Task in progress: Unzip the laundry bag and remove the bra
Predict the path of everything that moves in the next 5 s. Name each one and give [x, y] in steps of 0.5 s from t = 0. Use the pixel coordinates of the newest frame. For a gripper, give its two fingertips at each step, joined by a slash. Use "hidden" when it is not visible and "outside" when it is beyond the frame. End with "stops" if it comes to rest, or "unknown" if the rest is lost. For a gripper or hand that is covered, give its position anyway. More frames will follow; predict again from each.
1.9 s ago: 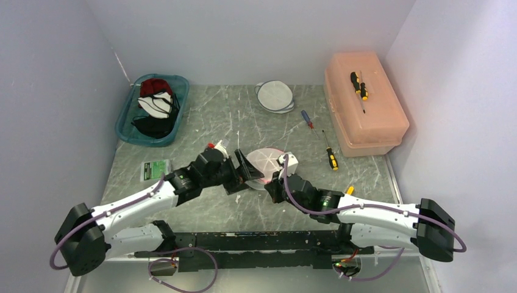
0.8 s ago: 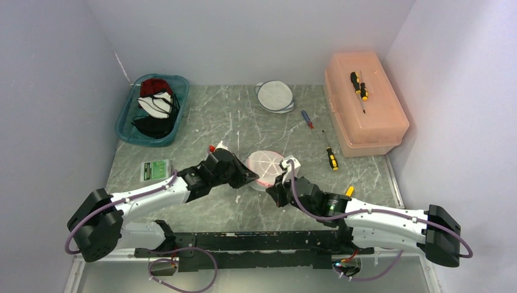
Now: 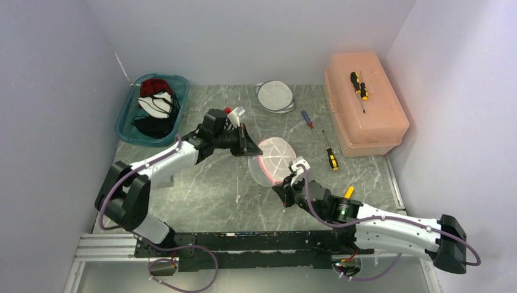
white mesh laundry bag with pink trim: [271, 162] [266, 165] [262, 166] [261, 168] [263, 166] [266, 161] [262, 162] stops
robot's left gripper: [261, 153]/[261, 153] [242, 164]/[255, 158] [252, 190]/[267, 181] [251, 184]/[260, 177] [254, 175]/[254, 175] [255, 162]/[255, 162] [251, 162]/[262, 158] [247, 175]/[261, 167] [241, 190]/[256, 177] [247, 178]/[252, 173] [248, 170]/[248, 170]
robot's right gripper: [273, 187]/[274, 186] [269, 189]/[269, 189] [264, 187]/[264, 187] [259, 189]/[259, 189] [267, 188]/[267, 188] [276, 184]/[276, 184] [267, 186]/[268, 186] [262, 187]/[262, 187] [254, 186]/[255, 186] [255, 188]/[256, 188] [268, 188]/[268, 188]

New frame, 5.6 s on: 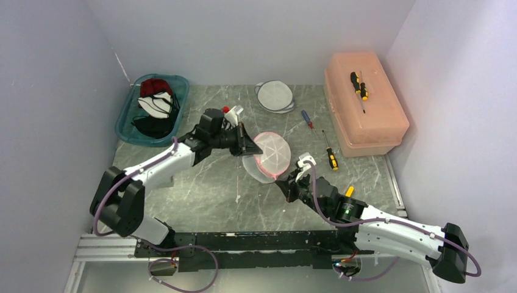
white mesh laundry bag with pink trim: [267, 158] [261, 164] [259, 165] [259, 165] [257, 165] [255, 163] [258, 154] [254, 167] stops
robot's left gripper: [262, 152]/[262, 152] [251, 169]/[263, 165] [229, 184]/[245, 177] [240, 183]/[254, 174] [250, 175]/[250, 175] [249, 169]/[249, 169] [260, 152]/[260, 152] [253, 168]/[253, 168] [249, 166]/[249, 166] stops
robot's right gripper: [276, 181]/[276, 180] [269, 189]/[270, 189] [261, 185]/[261, 185] [255, 187]/[255, 187] [257, 186]/[257, 186] [275, 182]/[275, 182] [276, 179]/[277, 178] [267, 185]/[278, 180] [262, 182]/[270, 179] [259, 184]/[266, 182] [258, 179]/[265, 177]

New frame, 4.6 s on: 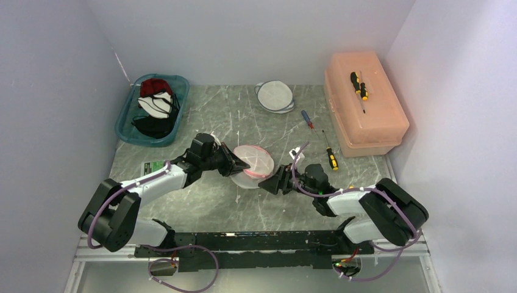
robot's left gripper: [249, 166]/[249, 166] [248, 166]/[248, 166] [248, 166]/[248, 166] [249, 165]/[249, 165] [249, 165]/[249, 165] [249, 166]/[249, 166] [249, 168]/[249, 168] [244, 172]/[249, 168] [222, 170]/[236, 164] [220, 159]/[238, 151] [234, 155]/[250, 152]
robot's right gripper: [258, 184]/[266, 182] [258, 179]/[265, 176] [258, 178]/[265, 175] [260, 177]/[262, 176] [262, 178]/[262, 177] [271, 175]/[271, 175] [278, 174]/[279, 174] [278, 172]/[291, 170] [256, 178]/[268, 170] [259, 167]/[275, 162] [272, 174]/[285, 178]

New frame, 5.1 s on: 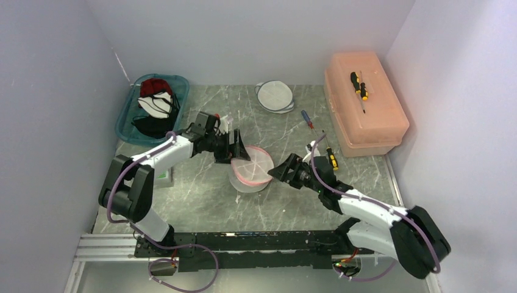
robot's left gripper: [235, 163]/[250, 159] [239, 170]/[245, 169] [220, 173]/[235, 169] [213, 177]/[230, 172] [216, 162]/[233, 159] [211, 169]/[228, 164] [209, 170]/[225, 165] [209, 173]/[225, 167] [211, 172]/[227, 166] [221, 160]/[238, 155] [228, 161]/[244, 160]
robot's right gripper: [269, 172]/[280, 177] [268, 175]/[269, 176] [262, 164]/[262, 164] [269, 174]/[280, 171] [250, 182]/[265, 171] [236, 184]/[245, 175] [233, 188]/[245, 175] [240, 186]/[245, 180] [248, 182]/[248, 182] [255, 180]/[256, 180] [258, 180]/[258, 180]

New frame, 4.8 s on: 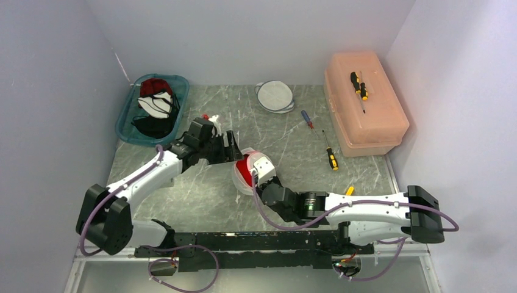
white mesh laundry bag with pink trim: [253, 172] [253, 172] [251, 162] [256, 157] [261, 161] [263, 163] [261, 164] [255, 161] stops
red and black bra: [249, 172] [250, 172] [236, 167] [241, 166] [246, 169] [244, 168] [242, 169] [245, 167] [243, 168] [241, 169] [240, 171]
robot's left gripper: [227, 160]/[243, 157] [237, 159]/[239, 158] [229, 149]/[229, 149] [228, 147]/[228, 147] [233, 159]/[233, 159] [232, 153]/[232, 153] [226, 155]/[226, 155] [218, 160]/[232, 155] [226, 176]/[239, 170] [228, 178]/[228, 178] [220, 184]/[220, 184]
robot's right gripper: [257, 180]/[258, 180] [258, 180]/[259, 180] [281, 149]/[282, 149] [290, 127]/[290, 126] [291, 151]/[291, 151] [301, 147]/[301, 147] [302, 146]/[311, 149] [275, 148]/[289, 147] [245, 171]/[252, 168] [242, 181]/[252, 175] [231, 176]/[241, 170]

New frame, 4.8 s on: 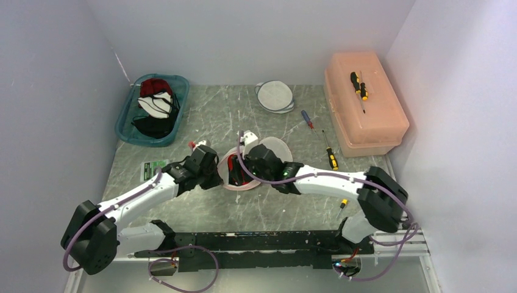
white mesh laundry bag with pink trim: [254, 163] [254, 164] [254, 165] [255, 165] [256, 164] [258, 167] [262, 179] [263, 184] [265, 184] stops
red and black bra: [240, 170] [239, 172] [239, 173] [240, 173] [241, 173] [244, 176] [245, 181] [245, 183] [247, 177] [250, 172] [254, 167]
robot's left gripper: [222, 182]/[222, 182] [217, 188]/[217, 188] [218, 187]/[218, 187] [219, 186]/[219, 186] [220, 184]/[220, 184] [222, 179]/[222, 179] [224, 176]/[224, 176] [229, 169]/[229, 169] [225, 169]/[230, 167] [211, 158]/[229, 149] [237, 165]/[254, 172]
robot's right gripper: [230, 173]/[241, 167] [235, 175]/[248, 168] [232, 180]/[244, 172] [231, 174]/[240, 169] [243, 169]/[243, 169] [248, 174]/[249, 174] [253, 175]/[253, 175] [248, 184]/[248, 183] [250, 179]/[250, 178] [264, 166]/[264, 166] [264, 159]/[265, 159]

